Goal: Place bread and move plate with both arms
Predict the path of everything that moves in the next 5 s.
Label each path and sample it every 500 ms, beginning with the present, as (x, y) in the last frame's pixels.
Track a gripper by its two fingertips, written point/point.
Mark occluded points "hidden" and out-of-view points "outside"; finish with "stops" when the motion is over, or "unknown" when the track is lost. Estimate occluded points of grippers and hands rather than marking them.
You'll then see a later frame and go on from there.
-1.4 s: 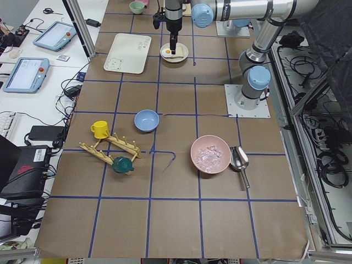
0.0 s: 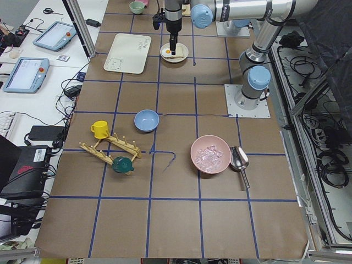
robot's right gripper: outside outside outside outside outside outside (173, 10)/(172, 2) (177, 12)/(176, 6) (178, 12)/(178, 8) stops

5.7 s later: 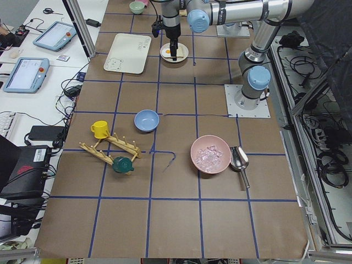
plain bread slice: hidden hidden hidden hidden (166, 38) (169, 42) (172, 45) (173, 47) stops
robot's right gripper: (178, 9)/(178, 8) outside outside (165, 21)/(165, 20) (168, 43)/(168, 42) (170, 47)/(170, 47) (175, 49)/(175, 49) (177, 50)/(177, 49) (176, 51)/(176, 48) (166, 34)/(165, 25) (164, 10)/(163, 2)

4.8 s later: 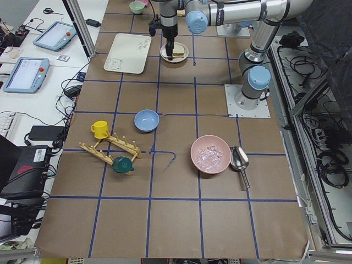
round cream plate: (174, 53) (174, 53) (174, 53) (174, 53) (174, 53) (174, 53) (174, 53) (166, 47) (159, 41) (143, 44) (132, 51)
robot's left gripper: (171, 61)/(172, 50) (169, 64)/(170, 53) (165, 66)/(166, 56) (168, 65)/(168, 55) (171, 68)/(171, 59) (173, 68)/(173, 61) (173, 64)/(173, 63) (168, 58)/(167, 57) (159, 53)/(159, 53) (142, 55)/(142, 54) (128, 59)/(129, 59)
robot's right gripper: (164, 20)/(162, 11) (163, 2)/outside outside outside outside stops

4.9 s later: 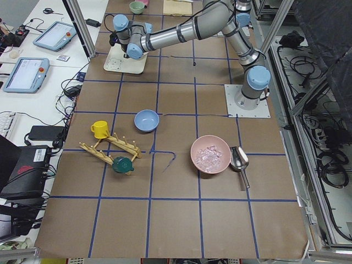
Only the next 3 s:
robot's left gripper: (129, 59)/(129, 58) (127, 63)/(128, 61) (127, 63)/(130, 55) (134, 58)/(137, 46) (149, 48)/(151, 36) (164, 47)/(165, 36) (171, 49)/(169, 38)

